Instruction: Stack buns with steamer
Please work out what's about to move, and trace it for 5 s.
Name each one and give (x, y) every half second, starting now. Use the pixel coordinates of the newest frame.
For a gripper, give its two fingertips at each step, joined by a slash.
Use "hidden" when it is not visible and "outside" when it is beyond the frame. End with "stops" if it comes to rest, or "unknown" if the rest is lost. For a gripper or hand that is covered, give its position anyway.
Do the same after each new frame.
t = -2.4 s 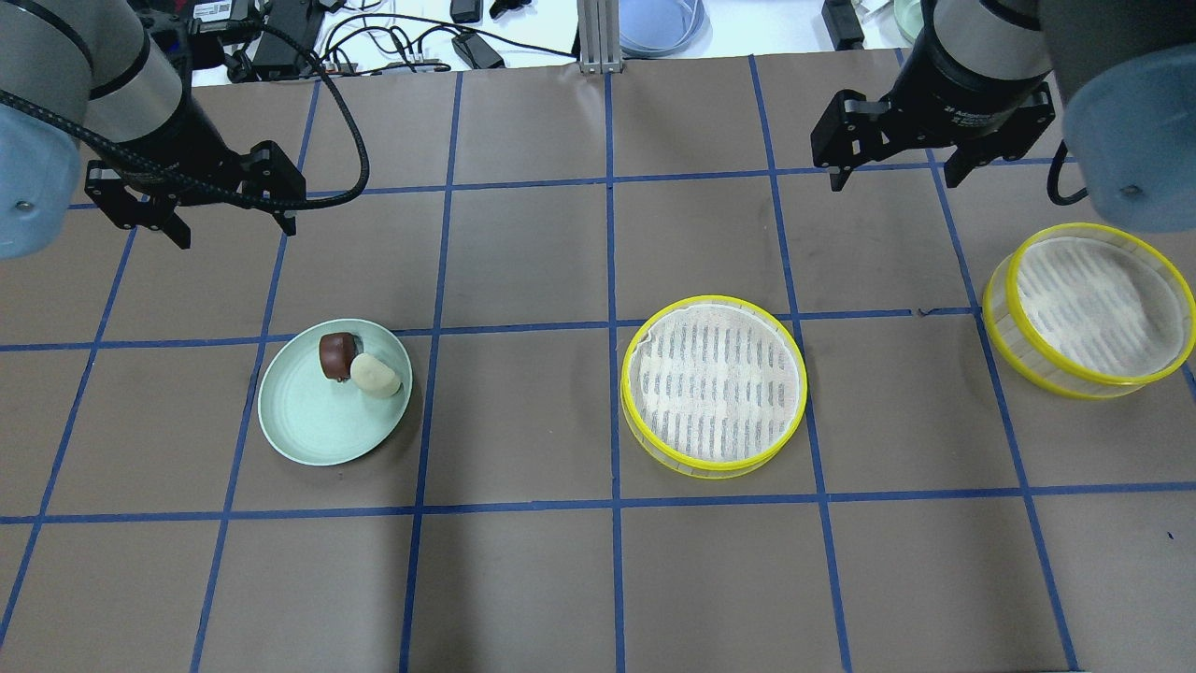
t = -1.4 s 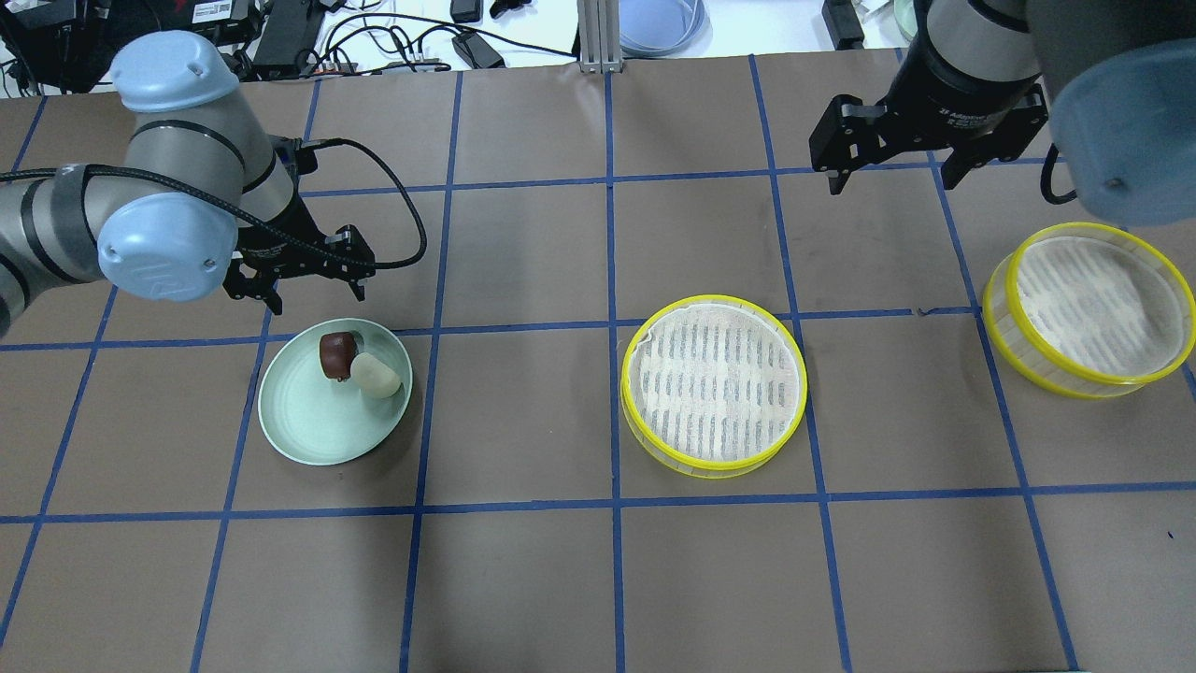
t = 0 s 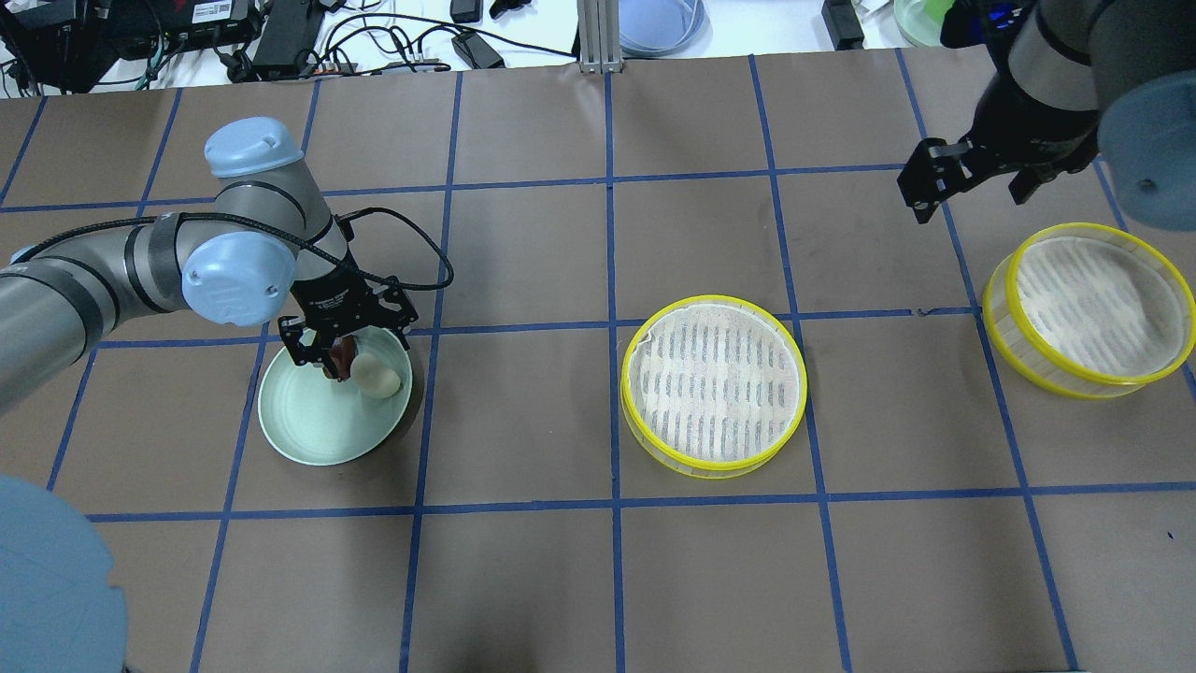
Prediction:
white bun: (376, 376) (377, 376) (408, 368) (509, 342) (610, 316) (674, 329) (684, 336) (684, 336) (684, 336) (684, 336) hidden
yellow steamer basket: (1089, 310) (1089, 310) (1089, 310) (1089, 310) (1089, 310) (1088, 310) (1073, 309) (1051, 294) (965, 270) (797, 258) (741, 306)
robot's left gripper: (339, 373)/(403, 346) (352, 380)/(396, 362) (367, 361)/(375, 358) (416, 313)/(421, 311) (583, 297)/(586, 295) (672, 331)/(676, 329) (673, 349)/(708, 329) (620, 316)/(683, 285) (433, 251)/(505, 236) (283, 249)/(356, 240) (242, 271)/(313, 262)
robot's right gripper: (920, 215)/(1009, 199) (1032, 260)/(1111, 247) (1029, 283)/(1096, 269) (1092, 292)/(1159, 281) (1136, 302)/outside (1135, 309)/(1174, 303) (1144, 300)/(1153, 299) (1128, 273)/(1136, 272) (1044, 241)/(1052, 240) (879, 240)/(887, 239) (814, 288)/(822, 287)

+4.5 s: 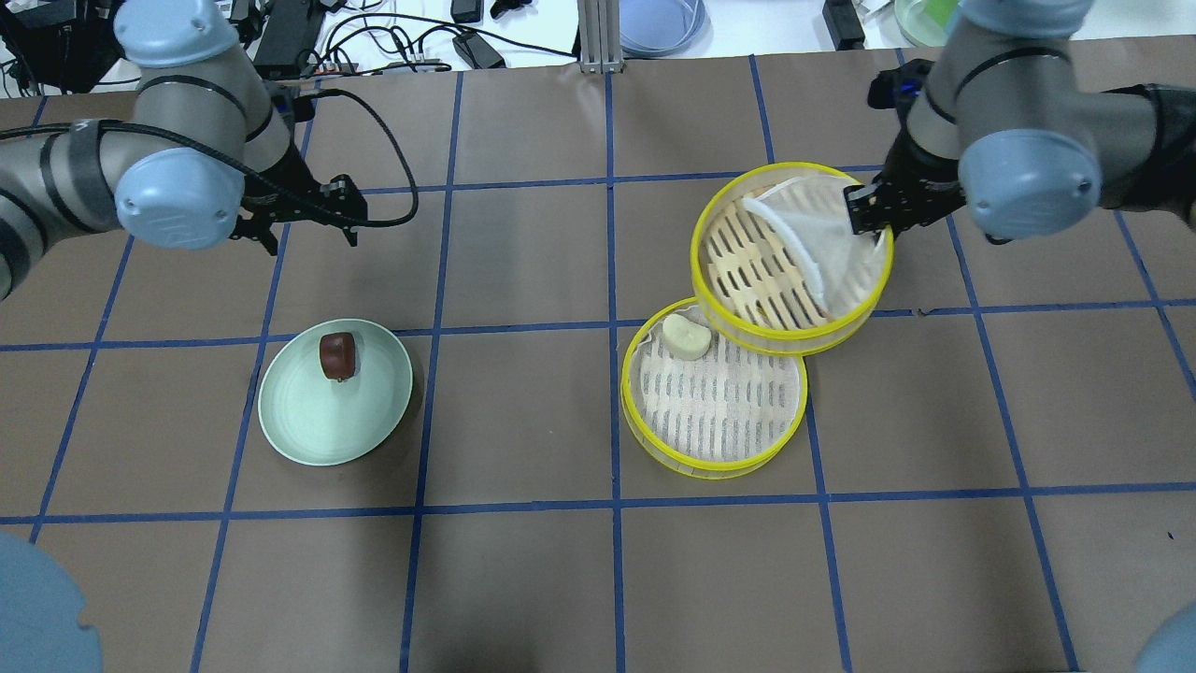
brown bun: (338, 355) (338, 355) (338, 355) (338, 355) (339, 355) (340, 355) (341, 352) (335, 334) (323, 325) (318, 322) (314, 320)
yellow steamer basket: (792, 258) (739, 308) (729, 328) (724, 341) (722, 345) (726, 354) (727, 357) (727, 354) (721, 360) (716, 358) (711, 354)
robot's left gripper: (281, 249)/(354, 241) (241, 271)/(312, 262) (240, 300)/(310, 289) (282, 338)/(348, 319) (303, 357)/(363, 337) (326, 362)/(349, 354) (335, 359)/(343, 357) (330, 340)/(334, 339) (319, 331)/(322, 330) (304, 322)/(308, 321) (304, 321)/(307, 321)
robot's right gripper: (875, 241)/(884, 240) (814, 289)/(822, 288) (819, 311)/(828, 309) (800, 310)/(808, 309) (794, 307)/(801, 304) (795, 314)/(803, 311) (789, 320)/(796, 317) (794, 311)/(800, 308) (788, 314)/(795, 310) (780, 315)/(786, 311) (788, 305)/(794, 302)

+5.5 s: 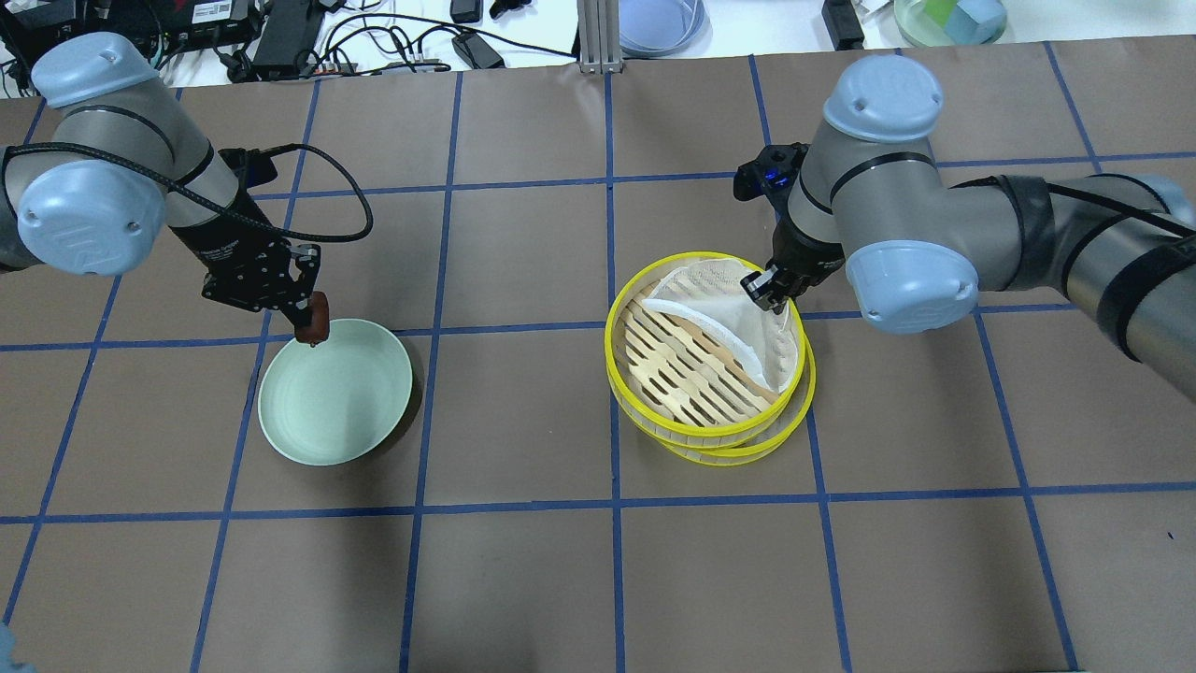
brown bun: (310, 318) (310, 317) (309, 312) (326, 291) (344, 271) (356, 269) (346, 269) (340, 265) (338, 269) (393, 280) (502, 293)
yellow steamer basket: (706, 350) (733, 349) (738, 348) (738, 344) (738, 340) (734, 346) stops
robot's left gripper: (304, 322)/(307, 321) (303, 321)/(307, 320) (303, 317)/(306, 316) (312, 304)/(315, 303) (339, 277)/(343, 276) (354, 270)/(359, 269) (340, 280)/(344, 279) (333, 270)/(337, 269) (334, 276)/(338, 275) (354, 277)/(359, 276) (500, 297)/(504, 296)
robot's right gripper: (774, 306)/(781, 303) (796, 300)/(802, 297) (798, 297)/(803, 293) (792, 293)/(797, 289) (797, 294)/(803, 291) (791, 299)/(797, 295) (789, 303)/(795, 299) (786, 308)/(799, 300) (772, 307)/(827, 273) (797, 229)/(875, 194) (809, 173)/(902, 150)

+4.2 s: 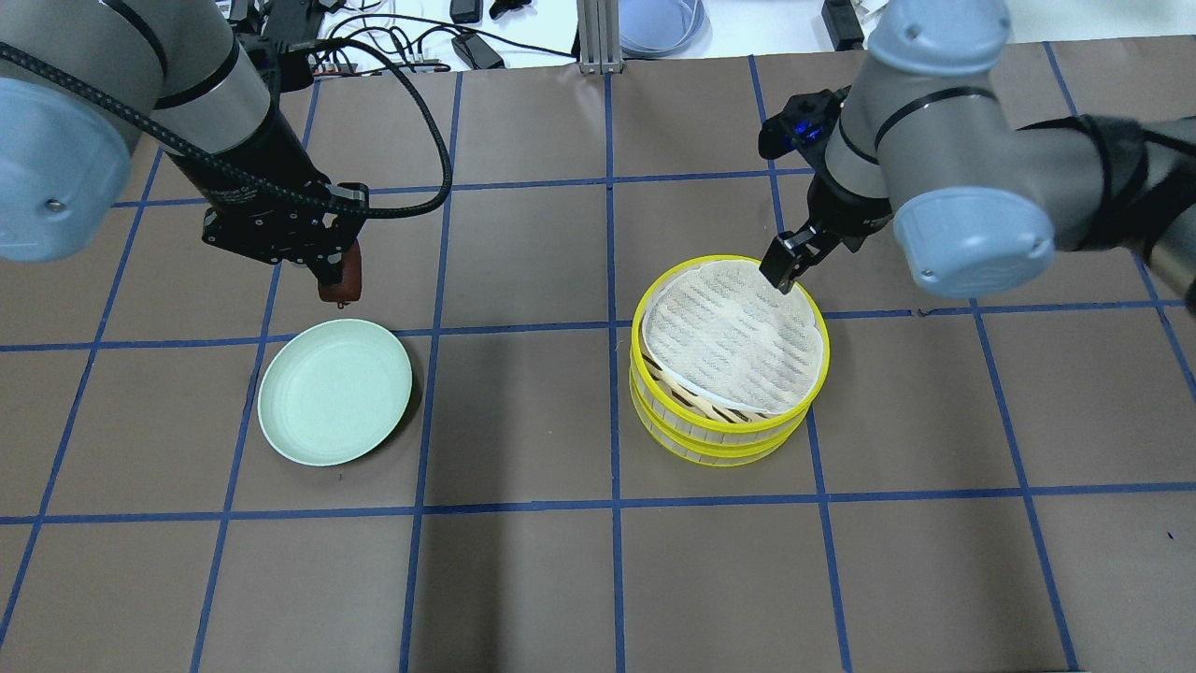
brown bun: (338, 271) (440, 288) (574, 287) (665, 318) (679, 328) (684, 334) stops
robot's left gripper: (334, 276)/(338, 276) (411, 292)/(415, 291) (568, 290)/(572, 288) (665, 321)/(668, 319) (688, 339)/(693, 338) (664, 344)/(717, 318) (563, 284)/(641, 258) (385, 205)/(476, 196) (318, 218)/(414, 205) (320, 235)/(418, 220) (327, 244)/(423, 230)
robot's right gripper: (782, 282)/(846, 245) (805, 194)/(890, 162) (812, 168)/(907, 149) (815, 169)/(911, 151) (833, 137)/(936, 130) (854, 90)/(965, 98) (853, 77)/(963, 86) (852, 82)/(962, 91) (855, 89)/(965, 97) stops

